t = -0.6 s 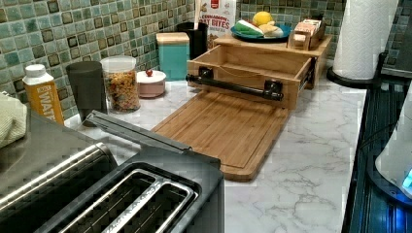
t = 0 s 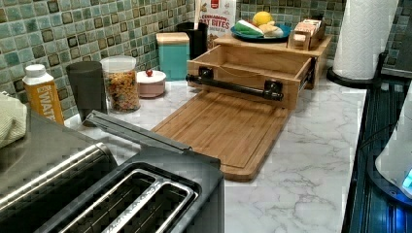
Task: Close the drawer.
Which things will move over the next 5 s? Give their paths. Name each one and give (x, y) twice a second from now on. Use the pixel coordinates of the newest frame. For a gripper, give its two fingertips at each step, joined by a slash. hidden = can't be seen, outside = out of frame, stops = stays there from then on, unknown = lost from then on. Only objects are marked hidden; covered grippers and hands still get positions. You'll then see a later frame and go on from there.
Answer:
wooden drawer with black handle: (250, 75) (250, 75) (250, 75) (250, 75) (250, 75) (250, 75) (251, 75) (253, 73) (258, 68) (263, 61) (271, 53)
black robot gripper: outside outside (203, 51)/(205, 49) (208, 63)/(210, 61) (217, 83)/(219, 81) (224, 100)/(226, 98) (228, 103)/(230, 101) (232, 96)/(234, 94) (238, 90)/(239, 88) (244, 83)/(246, 81) (255, 73)/(257, 71)

